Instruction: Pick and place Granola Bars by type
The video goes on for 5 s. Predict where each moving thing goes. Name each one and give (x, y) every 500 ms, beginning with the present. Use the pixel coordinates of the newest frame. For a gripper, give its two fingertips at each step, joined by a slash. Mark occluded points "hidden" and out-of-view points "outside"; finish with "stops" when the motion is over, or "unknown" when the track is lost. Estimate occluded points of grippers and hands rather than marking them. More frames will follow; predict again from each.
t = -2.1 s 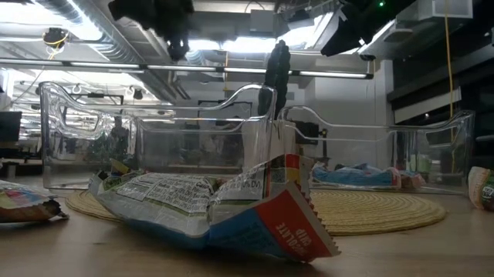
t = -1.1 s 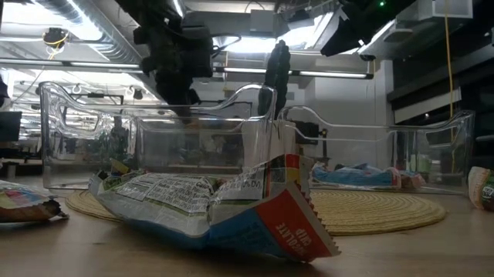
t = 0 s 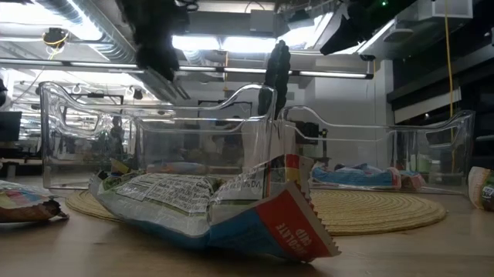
blue and red granola bar: hidden hidden hidden hidden hidden (4, 172) (6, 162) (12, 74) hidden hidden hidden
robot's left gripper: (172, 80)/(175, 70) (96, 29)/(101, 11) outside outside outside outside outside outside outside outside outside
robot's right gripper: (318, 53)/(320, 55) (318, 52)/(319, 54) (321, 56)/(321, 58) (324, 59)/(323, 61) (321, 54)/(319, 56) (320, 53)/(319, 55) (319, 52)/(318, 53) (320, 52)/(318, 53) (318, 50)/(317, 51) (311, 23)/(308, 32) outside

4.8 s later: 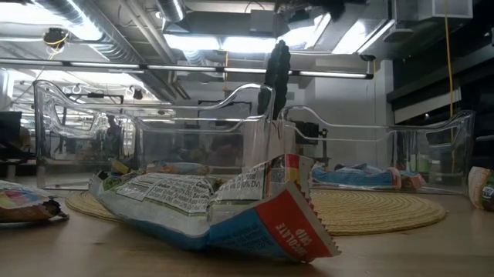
blue and red granola bar: hidden hidden hidden hidden hidden hidden hidden (385, 22) (392, 95) (392, 140) (384, 153)
robot's right gripper: outside/(299, 0) outside outside outside outside outside outside (357, 5)/(355, 9) (366, 97)/(364, 99) (365, 135)/(363, 136) (355, 141)/(353, 142)

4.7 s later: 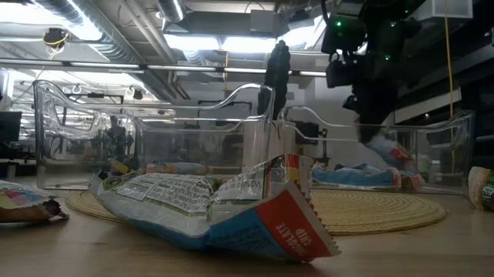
orange granola bar: (22, 202) (22, 202) (22, 202) (22, 202) (22, 202) (22, 202) (22, 202) (22, 202) (24, 202) (35, 201) hidden
blue and red granola bar: (390, 152) (381, 153) (375, 157) (378, 166) stops
robot's right gripper: (358, 141)/(357, 142) (355, 141)/(353, 142) (354, 139)/(350, 140) (359, 137)/(350, 140) (349, 99)/(342, 103) (312, 34)/(305, 39) (305, 24)/(299, 29) (308, 28)/(301, 34) stops

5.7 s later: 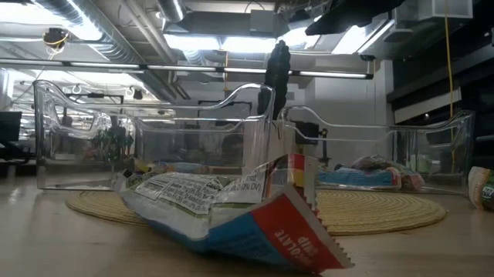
orange granola bar: hidden hidden hidden hidden hidden hidden (208, 51) (213, 82) (231, 108) (233, 147) (234, 160)
robot's left gripper: outside outside outside outside outside outside (187, 25)/(187, 25) (193, 68)/(193, 68) (210, 87)/(210, 87) (219, 138)/(219, 138) (213, 155)/(213, 155)
robot's right gripper: (310, 30)/(303, 35) (310, 30)/(303, 35) (313, 35)/(305, 40) (312, 32)/(304, 37) (308, 46)/(303, 47) (307, 56)/(303, 55) (307, 59)/(304, 58) stops

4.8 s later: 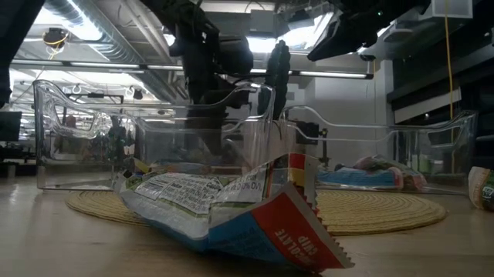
orange granola bar: (234, 159) (233, 160) (227, 166) (219, 170) stops
robot's left gripper: (214, 154)/(215, 154) (212, 155)/(212, 155) (209, 155)/(212, 154) (196, 146)/(201, 143) (213, 113)/(219, 106) (220, 30)/(221, 14) (221, 3)/outside outside outside stops
robot's right gripper: (308, 60)/(305, 59) (308, 60)/(305, 59) (308, 60)/(305, 59) (308, 60)/(305, 60) (308, 60)/(305, 60) (314, 55)/(309, 55) (341, 37)/(338, 41) (353, 103)/(347, 103) (317, 130)/(313, 128) (318, 154)/(316, 152) (321, 172)/(317, 170)

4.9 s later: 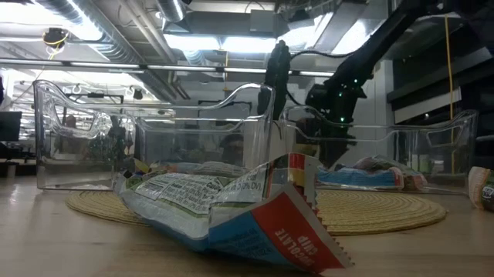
brown granola bar: hidden hidden hidden hidden hidden hidden (331, 117) (329, 67) (303, 28) (284, 10) (276, 5)
robot's right gripper: (321, 169)/(317, 167) (317, 174)/(313, 171) (314, 168)/(311, 164) (307, 167)/(305, 164) (311, 177)/(308, 175) (319, 168)/(319, 168) (329, 122)/(329, 122) (328, 75)/(328, 76) (300, 35)/(299, 36) (283, 2)/(282, 4) outside

